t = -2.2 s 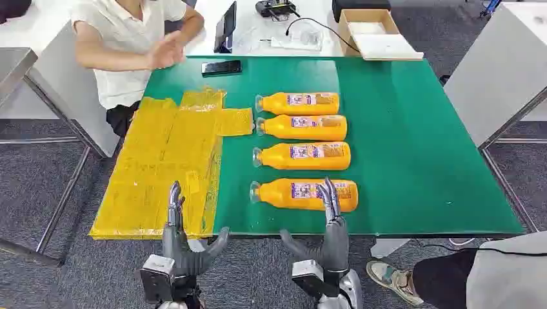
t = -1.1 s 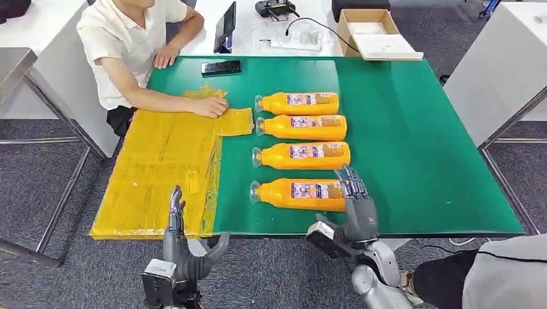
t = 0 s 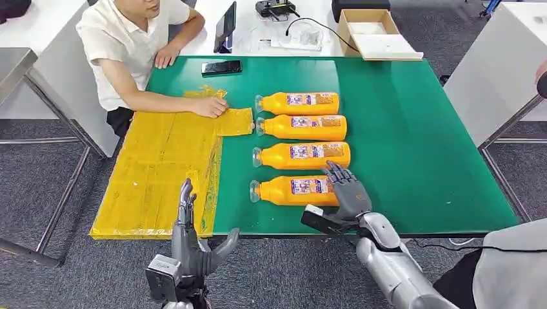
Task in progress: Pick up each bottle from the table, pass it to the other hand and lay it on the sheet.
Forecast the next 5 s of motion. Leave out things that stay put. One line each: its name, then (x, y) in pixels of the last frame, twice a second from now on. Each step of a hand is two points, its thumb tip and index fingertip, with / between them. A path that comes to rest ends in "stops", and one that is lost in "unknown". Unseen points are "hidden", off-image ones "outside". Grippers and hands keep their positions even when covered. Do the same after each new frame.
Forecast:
orange detergent bottle: (305, 190) (302, 189) (300, 187) (297, 184) (287, 182) (277, 180) (244, 193) (224, 213) (207, 230) (204, 229) (187, 227)
left robot hand: (236, 230)/(188, 179) (238, 231)/(192, 178) (240, 230)/(194, 175) (238, 229)/(195, 175) (234, 233)/(195, 182) (230, 238)/(196, 189) (246, 257)/(217, 202) (241, 250)/(211, 197) (233, 240)/(205, 190) (225, 237)/(206, 192) (202, 231)/(181, 205)
right robot hand: (313, 210)/(325, 169) (311, 205)/(321, 168) (311, 200)/(318, 170) (309, 200)/(315, 171) (298, 206)/(306, 171) (288, 212)/(297, 171) (254, 228)/(263, 185) (237, 247)/(243, 204) (226, 261)/(228, 219) (226, 262)/(225, 216) (241, 265)/(242, 211)
human hand with red bracelet: (544, 92)/(538, 75) (542, 86)/(533, 70) (540, 78)/(527, 65) (544, 75)/(532, 63) outside outside outside outside outside outside outside

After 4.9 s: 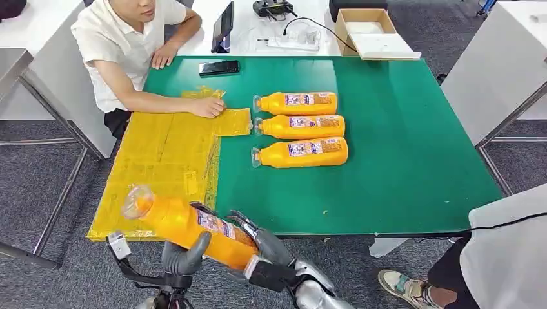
orange detergent bottle: (195, 229) (165, 215) (179, 195) (187, 187) (188, 183) (188, 183) (188, 183) (187, 176) (184, 144) (191, 95) (191, 95)
orange detergent bottle: (301, 154) (301, 154) (301, 154) (301, 154) (301, 154) (301, 154) (307, 167) (311, 186) (310, 184) (314, 184) (314, 181)
left robot hand: (207, 234)/(193, 203) (188, 221)/(153, 204) (188, 211)/(186, 176) (196, 201)/(198, 167) (204, 192)/(193, 153) (199, 179)/(165, 132) (167, 178)/(113, 126) (173, 194)/(109, 141) (180, 198)/(116, 144) (185, 199)/(125, 143) (191, 198)/(138, 140)
right robot hand: (229, 269)/(231, 213) (285, 249)/(286, 196) (321, 230)/(322, 171) (308, 222)/(305, 165) (305, 223)/(304, 169) (307, 231)/(310, 176) (290, 236)/(308, 182) (315, 217)/(328, 171) (320, 211)/(334, 169) (329, 199)/(348, 160) (326, 194)/(340, 156)
seated person's left hand (as seen): (220, 100)/(226, 107) (220, 100)/(226, 107) (220, 100)/(225, 107) (219, 101)/(225, 108) (219, 101)/(226, 108) (222, 101)/(230, 108) (263, 153)/(260, 166) (264, 171)/(259, 184) (214, 146)/(200, 159) (217, 91)/(208, 102) (202, 129)/(207, 134)
human hand with red bracelet: outside outside (449, 76)/(429, 81) (447, 71)/(421, 81) (506, 36)/(469, 50) outside outside (536, 29)/(521, 16) (514, 25)/(509, 6) (503, 29)/(497, 9) (476, 75)/(472, 54)

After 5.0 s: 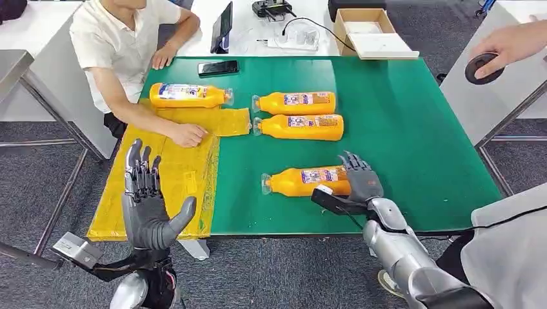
orange detergent bottle: (314, 181) (306, 178) (295, 178) (299, 162) (246, 194) (192, 225) (186, 219) (181, 217) (150, 203) (163, 187) (175, 184)
left robot hand: (191, 198)/(138, 140) (204, 193)/(158, 132) (209, 192)/(163, 149) (223, 234)/(188, 183) (226, 233)/(196, 181) (230, 233)/(203, 179) (213, 232)/(195, 195) (210, 229)/(191, 195) (172, 216)/(136, 191) (169, 204)/(164, 169) (180, 202)/(181, 161)
right robot hand: (326, 194)/(340, 156) (325, 189)/(331, 163) (320, 200)/(322, 170) (307, 195)/(326, 159) (270, 223)/(273, 180) (232, 250)/(221, 201) (217, 256)/(220, 194) (231, 262)/(227, 203) (323, 236)/(339, 178) (341, 218)/(360, 161) (330, 213)/(345, 163)
seated person's left hand (as seen): (202, 129)/(207, 134) (202, 131)/(208, 137) (202, 131)/(208, 137) (202, 129)/(208, 134) (202, 129)/(208, 134) (202, 129)/(208, 134) (202, 129)/(208, 134) (202, 129)/(208, 134) (202, 129)/(208, 134) (191, 108)/(197, 111) (192, 101)/(198, 106)
human hand with red bracelet: (476, 75)/(472, 54) (484, 69)/(473, 55) outside outside outside outside outside outside (466, 84)/(442, 90) (434, 86)/(411, 93) (469, 59)/(440, 66)

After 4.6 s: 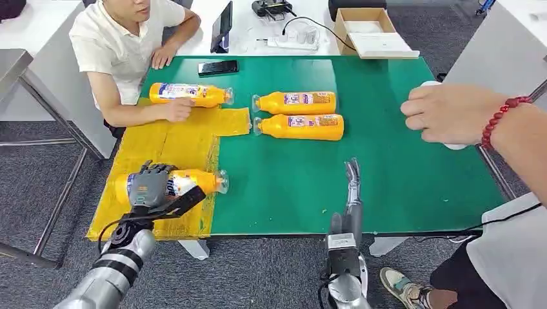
orange detergent bottle: (169, 186) (176, 183) (181, 181) (181, 181) (181, 181) (183, 168) (191, 114) stops
orange detergent bottle: (301, 127) (301, 127) (301, 127) (304, 141) (309, 191) (309, 192) (309, 192) (307, 188) (307, 188) (300, 192) (291, 194)
left robot hand: (173, 203)/(174, 167) (182, 202)/(183, 159) (189, 200)/(189, 152) (183, 193)/(169, 142) (172, 182)/(134, 129) (191, 214)/(141, 156) (204, 220)/(158, 159) (213, 220)/(177, 159) (220, 220)/(187, 159) (213, 215)/(176, 160) (203, 212)/(161, 165)
right robot hand: (336, 214)/(352, 160) (329, 213)/(343, 163) (323, 213)/(335, 167) (320, 218)/(332, 169) (309, 226)/(326, 175) (312, 228)/(328, 182) (325, 213)/(330, 167) (326, 203)/(335, 162) (329, 201)/(337, 167) (326, 208)/(332, 174) (319, 215)/(324, 178)
seated person's left hand (as seen): (188, 100)/(195, 103) (193, 102)/(199, 106) (213, 106)/(216, 113) (275, 127)/(271, 142) (264, 171)/(260, 191) (223, 156)/(217, 174) (219, 113)/(212, 125) (182, 141)/(177, 150) (174, 151)/(168, 158) stops
human hand with red bracelet: (433, 86)/(409, 94) (477, 52)/(448, 59) (518, 20)/(486, 28) (538, 3)/(514, 13) outside (534, 22)/(515, 10) (520, 21)/(503, 9) (492, 52)/(486, 33) (486, 55)/(478, 39) outside outside

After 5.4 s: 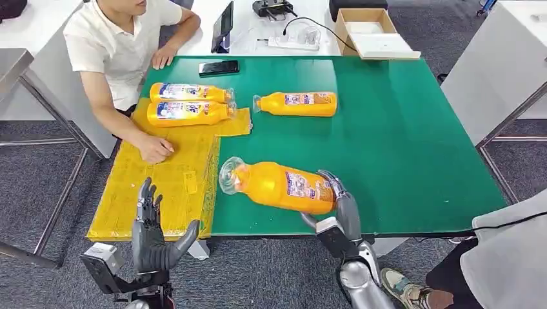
orange detergent bottle: (280, 187) (249, 208) (218, 229) (215, 226) (221, 228) (224, 226) (206, 217) (183, 202) (179, 190) (183, 180) (184, 178)
left robot hand: (197, 221)/(150, 178) (218, 233)/(181, 180) (240, 244)/(212, 182) (244, 247)/(220, 183) (242, 246)/(208, 205) (242, 243)/(209, 205) (214, 237)/(199, 195) (192, 224)/(192, 183) (198, 210)/(199, 169) (211, 199)/(209, 153) (218, 182)/(198, 137)
right robot hand: (303, 214)/(319, 172) (278, 231)/(285, 184) (253, 248)/(250, 197) (247, 250)/(245, 201) (238, 262)/(243, 199) (234, 267)/(240, 201) (264, 260)/(269, 197) (299, 247)/(305, 186) (303, 236)/(308, 178) (294, 226)/(295, 174) (295, 224)/(296, 176)
seated person's left hand (as seen): (174, 149)/(168, 156) (174, 149)/(168, 156) (174, 149)/(168, 156) (174, 149)/(168, 156) (173, 149)/(168, 156) (160, 145)/(157, 153) (136, 125)/(137, 133) (128, 109)/(131, 117) (130, 107)/(133, 114) (131, 107)/(133, 114) (153, 105)/(157, 111)
human hand with red bracelet: outside outside (541, 96)/(529, 122) (544, 115)/(532, 137) (546, 123)/(541, 137) (546, 94)/(543, 103) (545, 92)/(536, 99) (475, 94)/(456, 104) (462, 63)/(426, 77) (516, 16)/(460, 36) (544, 7)/(485, 7)

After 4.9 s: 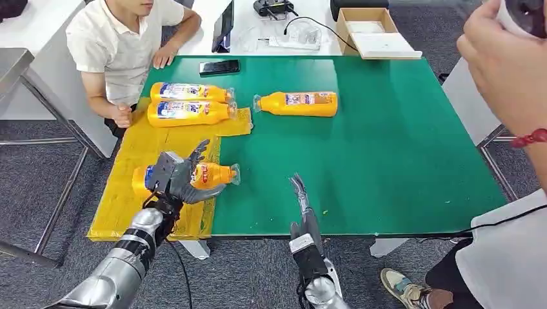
orange detergent bottle: (184, 178) (184, 178) (184, 178) (184, 178) (183, 162) (186, 138) stops
orange detergent bottle: (297, 103) (297, 103) (311, 166) (309, 184) (309, 187) (309, 186) (309, 185) (309, 186) (314, 184) (322, 181) (323, 182)
left robot hand: (224, 187)/(208, 141) (193, 161)/(157, 119) (174, 190)/(121, 144) (189, 221)/(127, 169) (212, 223)/(163, 165) (224, 228)/(186, 169) (229, 233)/(195, 174) (229, 236)/(198, 178) stops
right robot hand: (294, 224)/(295, 175) (298, 225)/(302, 179) (289, 236)/(323, 179) (327, 212)/(355, 167) (316, 206)/(330, 159) (310, 206)/(323, 164) (306, 205)/(319, 165) (307, 204)/(322, 165) (317, 202)/(332, 167) (334, 202)/(347, 172) (338, 203)/(349, 173)
seated person's left hand (as seen): (127, 108)/(131, 114) (254, 95)/(261, 99) (286, 163)/(275, 173) (258, 168)/(257, 184) (206, 148)/(202, 171) (200, 117)/(200, 133) (192, 83)/(197, 95) (185, 59)/(191, 69) (182, 45)/(189, 55) stops
human hand with red bracelet: (544, 7)/(485, 7) outside outside (542, 19)/(514, 9) (519, 49)/(495, 40) (534, 55)/(514, 41) (544, 51)/(531, 33) (545, 55)/(537, 31) (545, 58)/(539, 34) (543, 59)/(536, 39) outside

